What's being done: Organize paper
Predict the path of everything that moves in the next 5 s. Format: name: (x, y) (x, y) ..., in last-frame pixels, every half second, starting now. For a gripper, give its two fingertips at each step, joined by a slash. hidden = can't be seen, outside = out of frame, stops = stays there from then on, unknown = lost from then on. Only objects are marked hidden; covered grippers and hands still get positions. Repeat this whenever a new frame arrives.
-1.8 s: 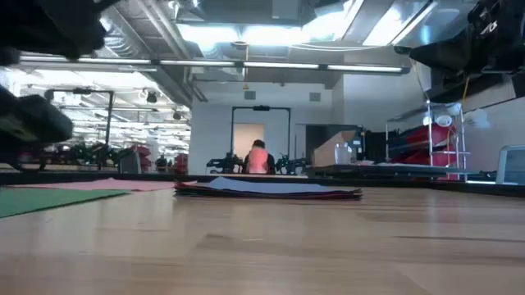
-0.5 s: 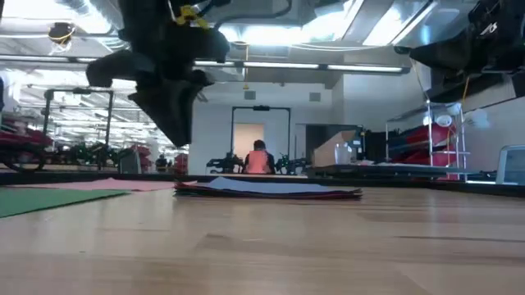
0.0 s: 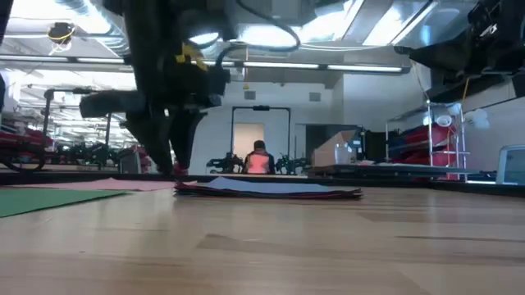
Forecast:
blue paper sheet: (264, 187) (264, 187) (264, 187) (264, 187) (264, 187) (266, 186) (278, 184) (295, 180) (300, 181) stops
stack of colored paper: (267, 191) (267, 191) (267, 191) (267, 191) (267, 191) (267, 191) (270, 191) (276, 190) stops
left gripper: (167, 174)/(185, 170) (173, 179)/(188, 175) (178, 181)/(188, 178) (182, 182)/(189, 180) (185, 183)/(193, 181) (189, 186)/(197, 185) (221, 176)/(229, 175) (273, 155)/(279, 153) (284, 160)/(290, 158) (287, 161)/(292, 158) (271, 168)/(276, 165)
right gripper: (409, 56)/(409, 52) (409, 57)/(409, 54) (409, 57)/(409, 54) (409, 57)/(409, 54) (409, 57)/(409, 54) (409, 58)/(409, 54) (409, 59)/(409, 55) (408, 60)/(408, 56) (400, 104)/(401, 100) (392, 156)/(389, 151) (386, 179)/(382, 175)

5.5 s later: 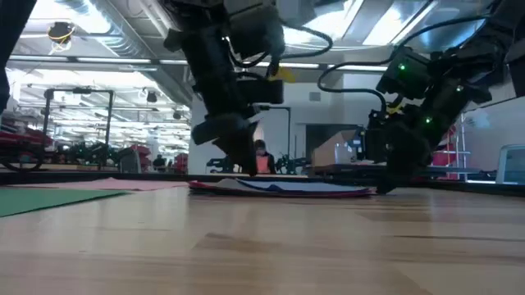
blue paper sheet: (302, 188) (316, 192) (318, 193) (317, 193) (319, 193) (328, 193) (338, 193) (345, 193) (392, 193) (400, 193) (400, 193)
left gripper: (251, 176)/(256, 175) (243, 185)/(247, 184) (256, 186)/(261, 183) (268, 180)/(273, 177) (266, 181)/(271, 178) (263, 181)/(268, 179) (261, 182)/(266, 179) stops
right gripper: (381, 194)/(377, 192) (406, 197)/(401, 195) (377, 173)/(372, 170) (347, 182)/(343, 179) (340, 189)/(336, 186) (347, 185)/(342, 183) (353, 181)/(348, 179) (355, 190)/(351, 188) (398, 192)/(394, 190) (366, 163)/(360, 161) (372, 183)/(367, 181)

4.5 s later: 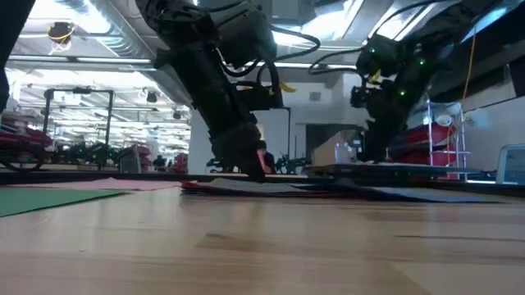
blue paper sheet: (400, 193) (400, 193) (425, 194) (433, 194) (434, 194) (436, 193) stops
right gripper: (366, 163)/(360, 161) (372, 183)/(367, 181) (394, 192)/(390, 190) (402, 193)/(398, 192) (406, 193)/(402, 191) (409, 193)/(405, 191) (392, 191)/(388, 189) (380, 190)/(376, 188) (374, 184)/(369, 182) (365, 182)/(361, 179) (367, 190)/(363, 188)

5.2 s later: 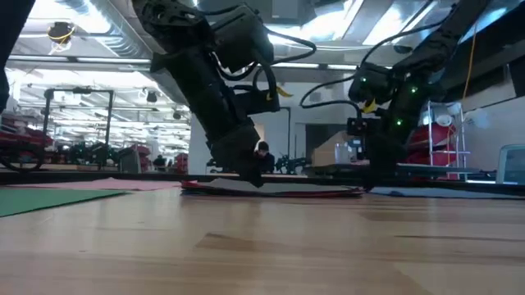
left gripper: (258, 187)/(263, 184) (258, 187)/(263, 184) (258, 187)/(263, 184) (259, 186)/(264, 184) (260, 184)/(265, 182) (261, 181)/(266, 178) (262, 177)/(267, 175) (262, 176)/(268, 174) (259, 188)/(265, 186) stops
right gripper: (368, 191)/(364, 188) (365, 183)/(361, 180) (374, 184)/(366, 179) (358, 175)/(349, 169) (355, 195)/(349, 188) (354, 186)/(348, 180) (353, 177)/(347, 172) (352, 173)/(347, 168) (353, 186)/(345, 180) (351, 191)/(343, 184) (352, 194)/(343, 187)

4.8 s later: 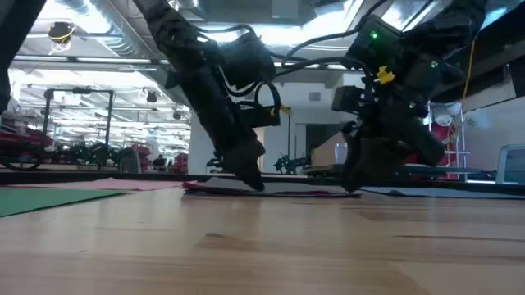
right gripper: (350, 193)/(342, 186) (354, 196)/(344, 188) (349, 196)/(339, 189) (344, 197)/(335, 190) (341, 187)/(335, 182) (343, 180)/(337, 175) (351, 177)/(343, 171) (355, 176)/(347, 169) (357, 181)/(348, 175) (360, 190)/(351, 185) (360, 198)/(352, 193)

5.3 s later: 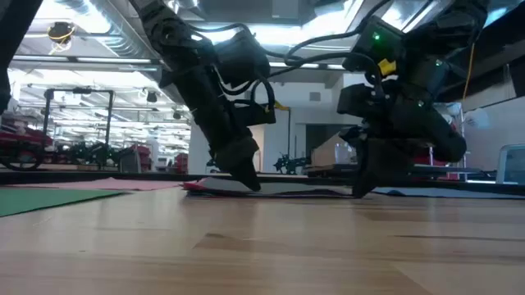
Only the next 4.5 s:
right gripper: (358, 198)/(353, 193) (362, 184)/(355, 179) (364, 179)/(357, 173) (364, 185)/(358, 179) (364, 192)/(358, 186) (362, 194)/(356, 188) (364, 195)/(355, 189) (370, 190)/(354, 182) (366, 186)/(351, 179) (356, 187)/(348, 182)

